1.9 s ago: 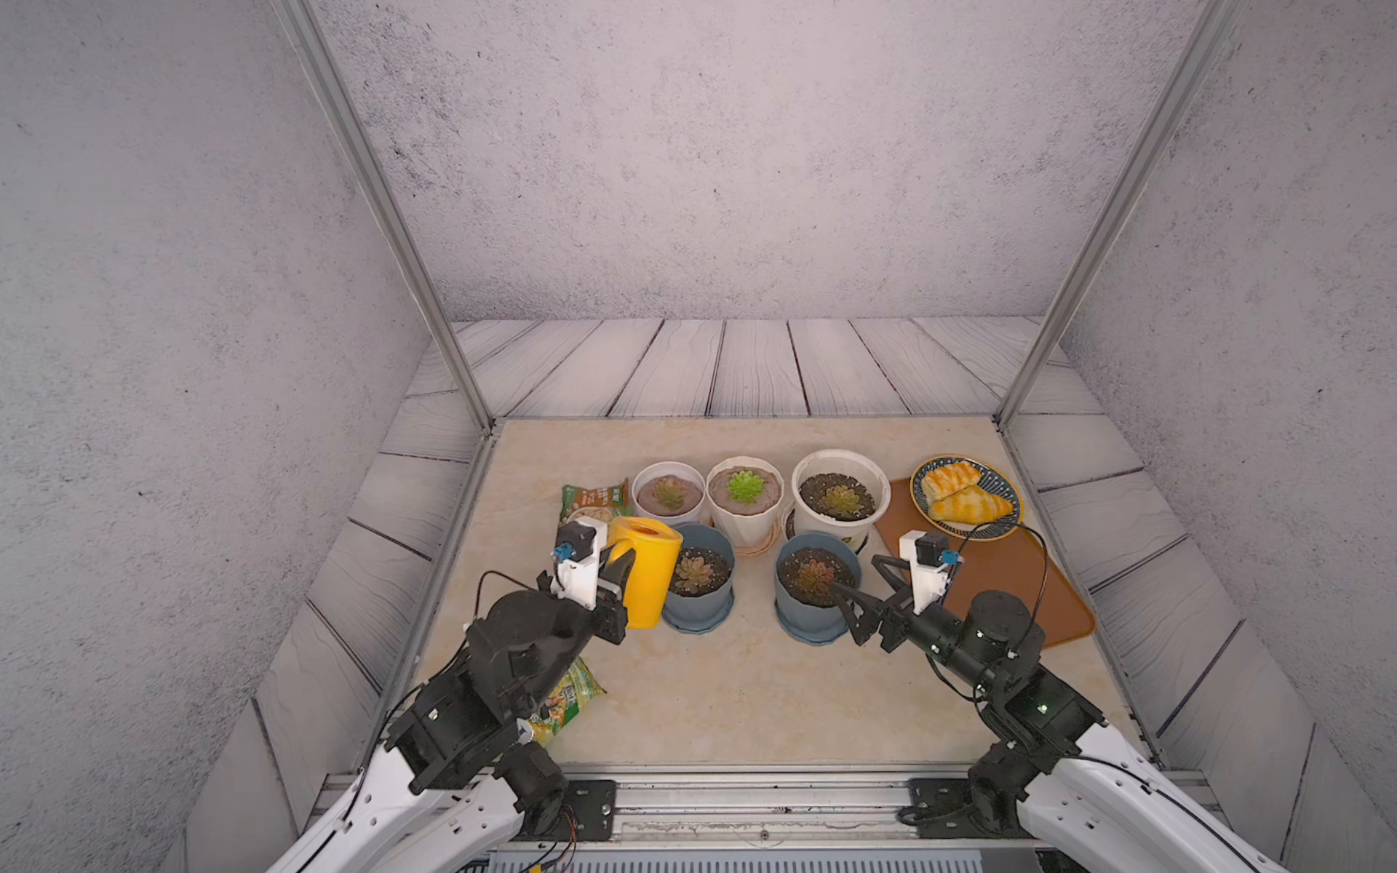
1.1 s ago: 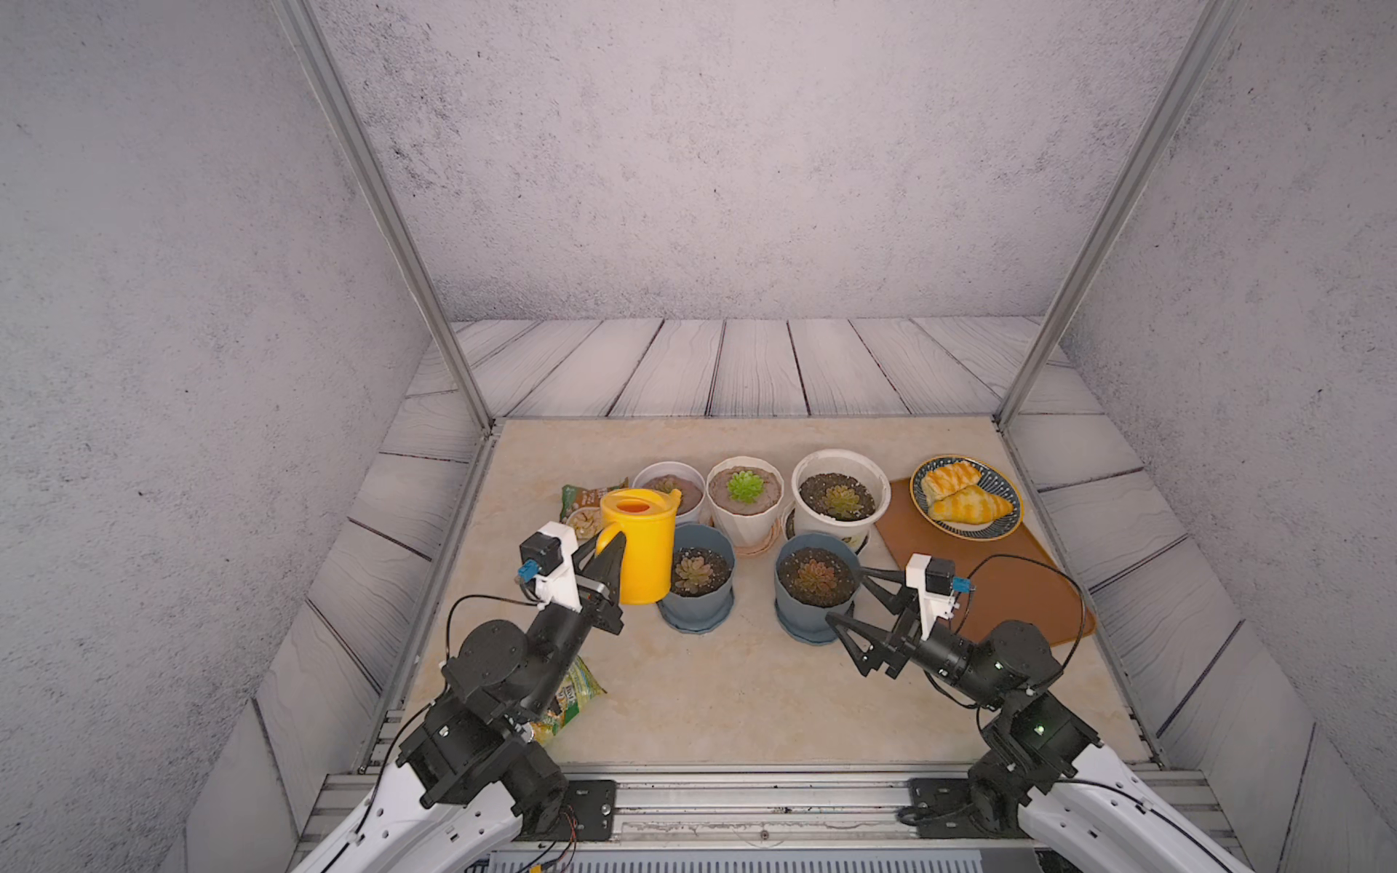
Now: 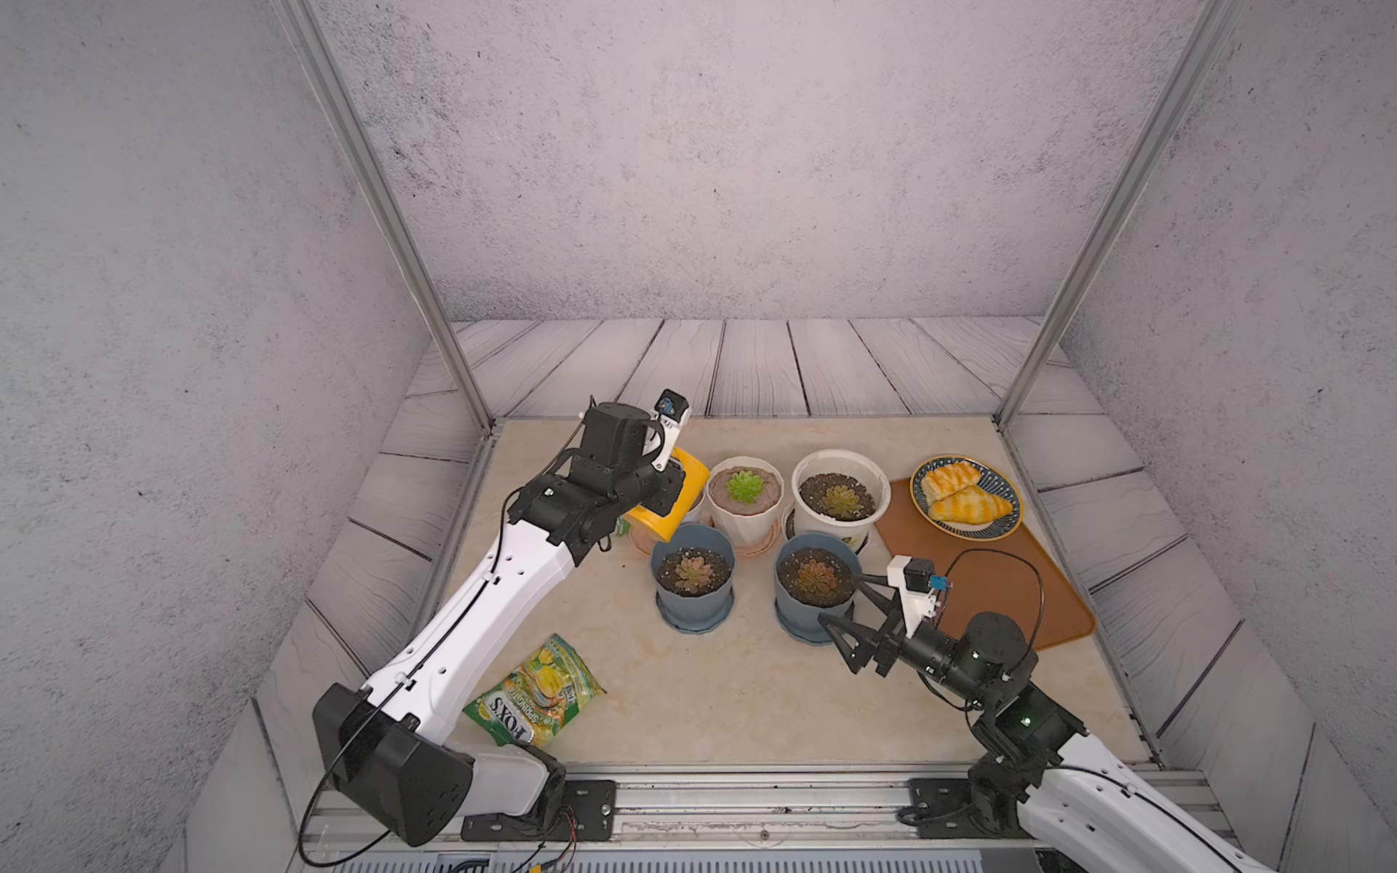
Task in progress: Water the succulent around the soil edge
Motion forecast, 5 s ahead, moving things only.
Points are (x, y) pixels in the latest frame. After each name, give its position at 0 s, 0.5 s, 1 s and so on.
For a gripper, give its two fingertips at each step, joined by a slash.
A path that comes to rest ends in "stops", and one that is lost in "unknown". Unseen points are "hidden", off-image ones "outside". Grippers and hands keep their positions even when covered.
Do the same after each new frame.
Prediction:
yellow watering can: (666, 493) (672, 487) (679, 477) (675, 469) (662, 468) (644, 475) (629, 493) (637, 503) (647, 506) (656, 504) (665, 498)
robot's left gripper: (668, 458)/(677, 464) (679, 454)/(688, 459) (689, 437)/(697, 442) (685, 434)/(694, 440) (673, 427)/(682, 433) (658, 442)/(667, 448) (644, 460)/(653, 466) (640, 469)/(650, 474) (648, 473)/(658, 478) (660, 473)/(670, 477) (674, 455)/(684, 459)

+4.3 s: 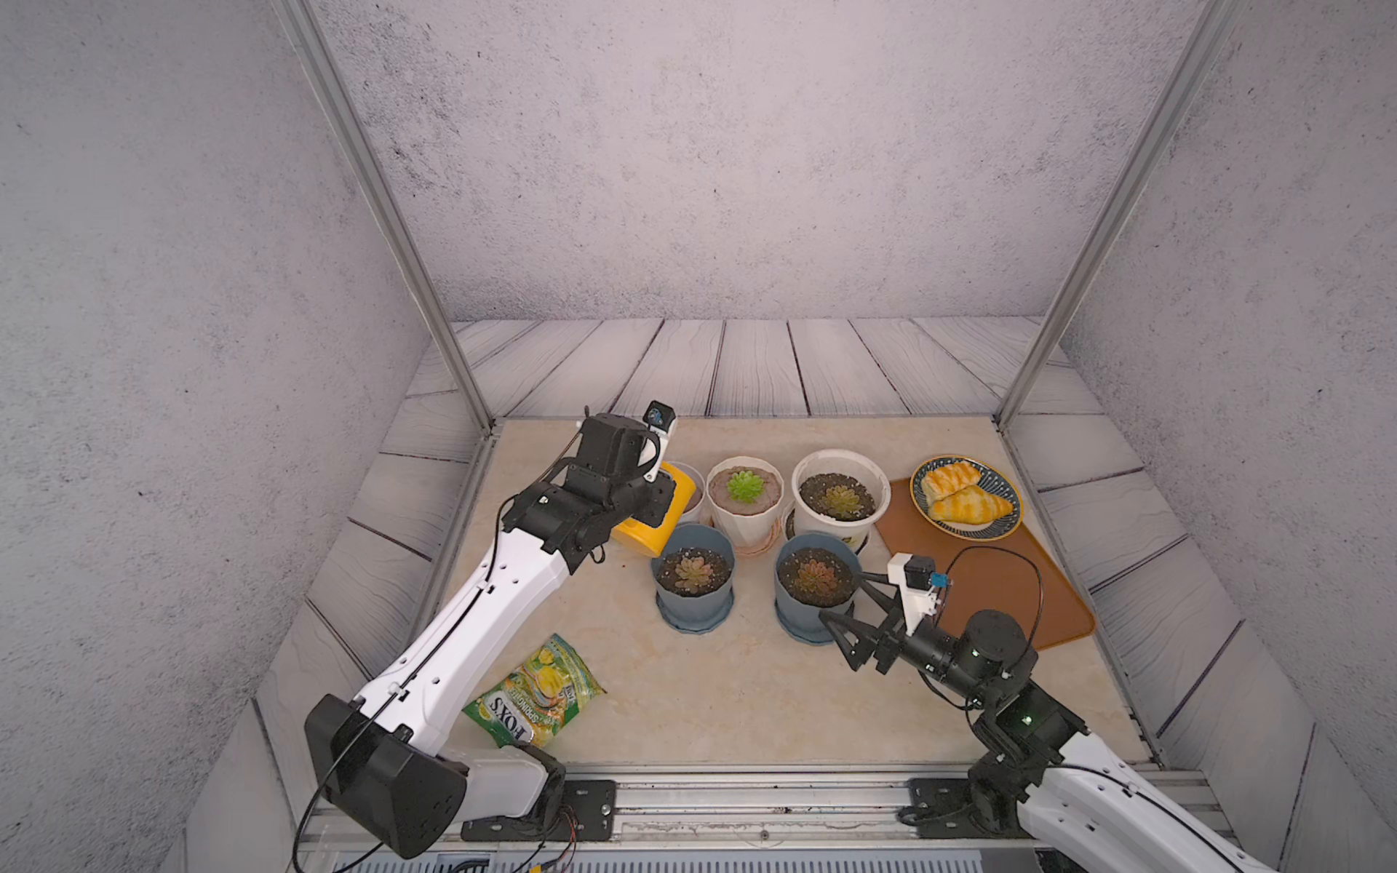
yellow watering can: (653, 506) (661, 500) (670, 494) (678, 491) (687, 502) (696, 513) (710, 509) (724, 504) (738, 500) (745, 489) (751, 474)
robot's left gripper: (654, 473)/(664, 478) (669, 466)/(679, 470) (678, 450)/(688, 454) (653, 477)/(664, 482) (608, 512)/(619, 515) (678, 486)/(688, 489) (695, 479)/(705, 482) (723, 473)/(733, 478) (739, 466)/(748, 471) (749, 456)/(758, 461) (758, 442)/(767, 447)

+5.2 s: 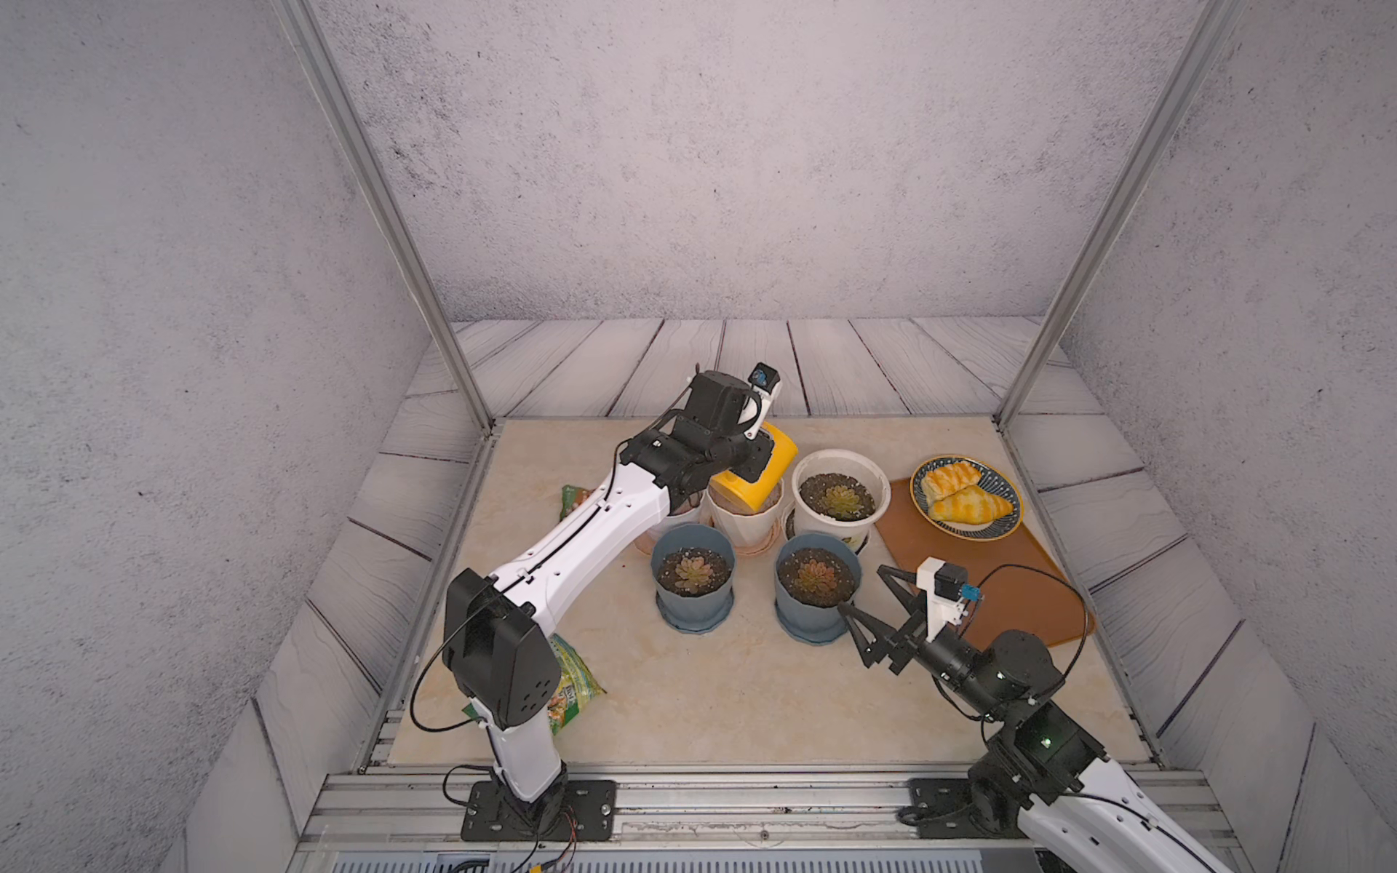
yellow watering can: (753, 467) (744, 458) (731, 456) (714, 470) (703, 485) (713, 504) (733, 524) (753, 545) (769, 558) (780, 569) (798, 575)
robot's left gripper: (759, 434)/(768, 439) (749, 425)/(758, 431) (736, 422)/(744, 428) (718, 442)/(727, 447) (709, 454)/(718, 459) (703, 468)/(712, 472) (701, 473)/(711, 478) (708, 510)/(717, 517) (738, 539)/(745, 551) (748, 555)/(755, 567) (754, 561)/(760, 573)
robot's right gripper: (839, 604)/(877, 570) (836, 605)/(875, 572) (834, 605)/(872, 573) (834, 605)/(872, 573) (833, 606)/(871, 573) (833, 606)/(871, 574) (835, 602)/(874, 572) (881, 536)/(911, 537) (857, 535)/(869, 545) (844, 530)/(850, 539) (843, 534)/(846, 538)

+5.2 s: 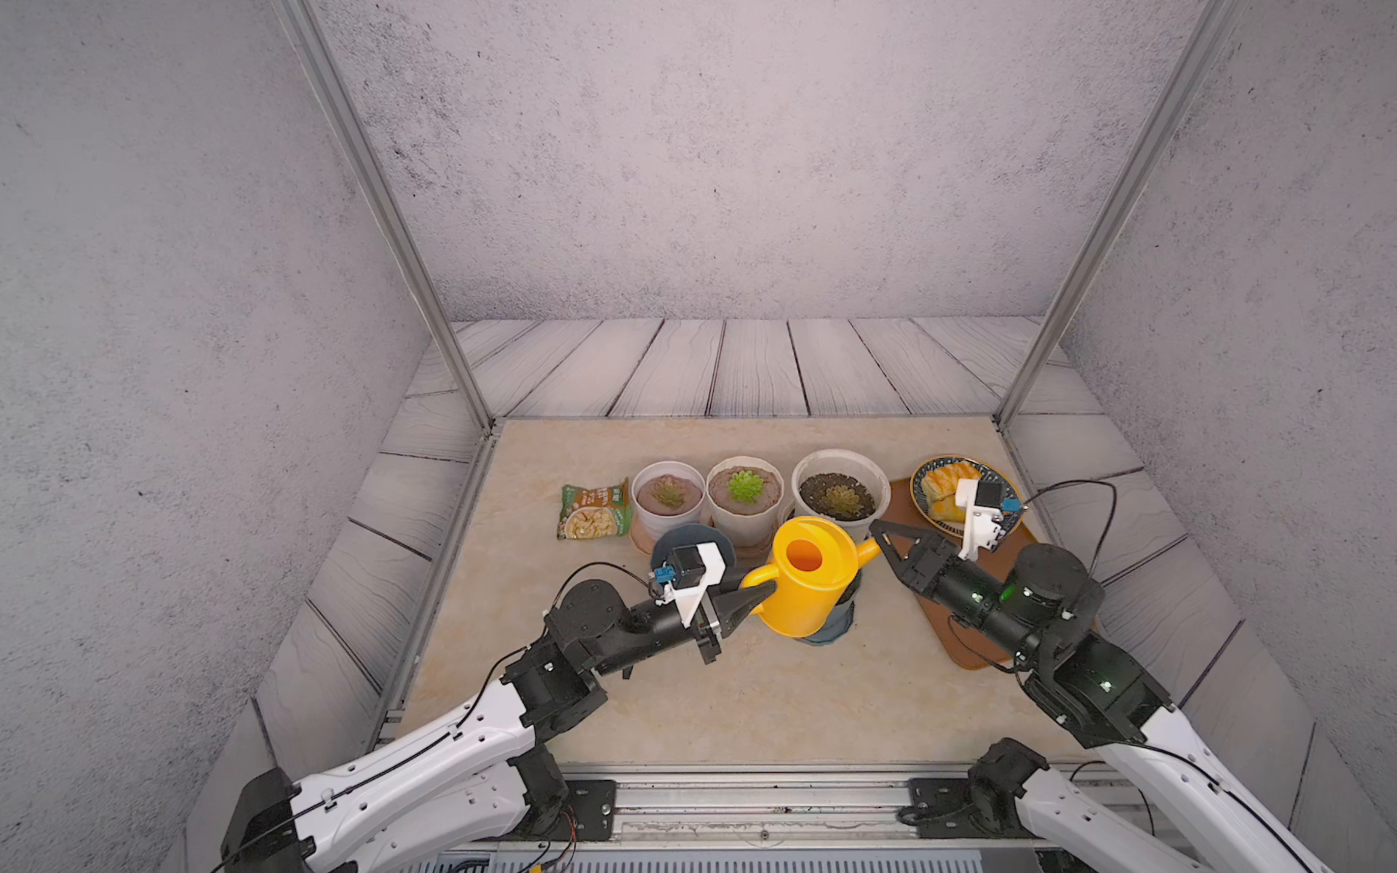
yellow watering can: (808, 576) (826, 597) (806, 631) (760, 644) (719, 639) (733, 645) (756, 651) (767, 655) stops
robot's left gripper: (769, 575)/(775, 587) (791, 617)/(796, 628) (778, 650)/(784, 662) (708, 668)/(716, 677) (693, 667)/(702, 673) (708, 674)/(718, 680) (754, 686)/(777, 704) (804, 695)/(831, 722) (740, 646)/(772, 676) (646, 629)/(686, 657) (630, 625)/(672, 651)
robot's right gripper: (870, 526)/(875, 530) (886, 533)/(893, 534) (913, 546)/(955, 549) (927, 570)/(989, 571) (916, 574)/(978, 575) (907, 578)/(970, 577) (908, 582)/(973, 579) (899, 597)/(961, 588) (848, 652)/(887, 633) (804, 699)/(831, 672) (799, 693)/(819, 674)

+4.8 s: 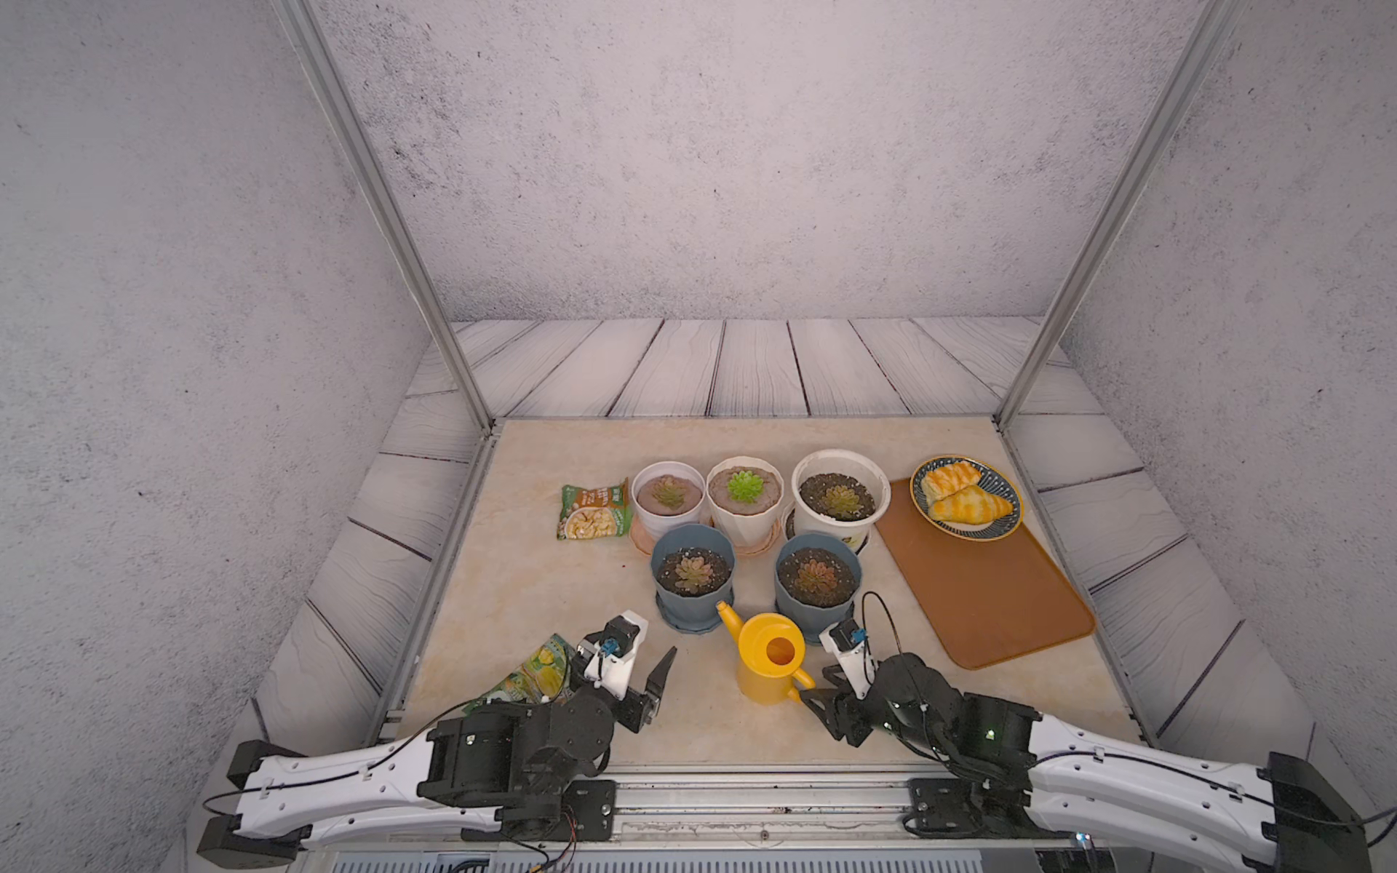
yellow watering can: (768, 655) (768, 655) (775, 648) (782, 646) (776, 621) (774, 594) (784, 579) (794, 596) (830, 583) (797, 605) (787, 597)
robot's left gripper: (631, 626)/(674, 652) (629, 625)/(672, 650) (629, 625)/(672, 649) (635, 622)/(679, 647) (610, 537)/(668, 556) (683, 511)/(726, 526) (706, 540)/(738, 551) (709, 542)/(737, 553) (661, 519)/(694, 535) (700, 522)/(732, 538) (703, 519)/(738, 532)
robot's right gripper: (801, 695)/(824, 674) (797, 692)/(812, 677) (794, 687)/(803, 678) (806, 690)/(812, 683) (816, 652)/(822, 643) (807, 631)/(813, 620) (834, 597)/(842, 586) (842, 589)/(850, 577) (875, 579)/(883, 568) (843, 592)/(850, 581) (831, 588)/(838, 576)

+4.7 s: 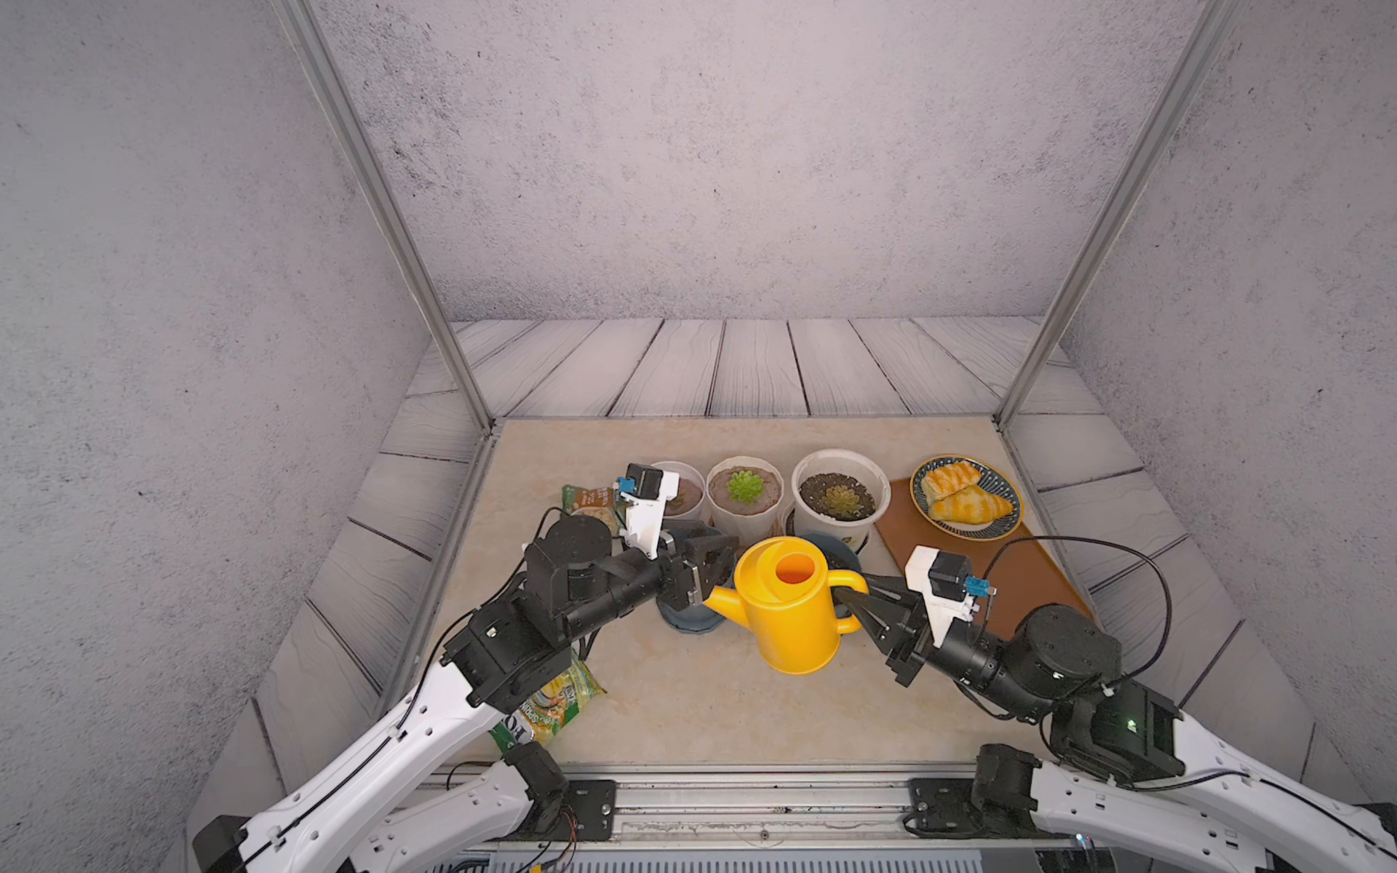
yellow watering can: (788, 602) (786, 592) (784, 582) (857, 572) (912, 573) (885, 583) (852, 591) (833, 589) (829, 577) (842, 566) (856, 554)
robot's left gripper: (705, 527)/(738, 542) (704, 512)/(740, 525) (710, 496)/(747, 509) (653, 478)/(714, 511) (610, 571)/(665, 618) (619, 594)/(666, 650) (611, 595)/(659, 652) stops
robot's right gripper: (835, 590)/(842, 579) (824, 597)/(828, 585) (827, 592)/(832, 579) (895, 580)/(902, 569) (958, 590)/(967, 581) (893, 581)/(904, 574) (854, 581)/(864, 573) (833, 572)/(843, 565) (824, 553)/(833, 547) (828, 527)/(837, 521) (846, 520)/(856, 515)

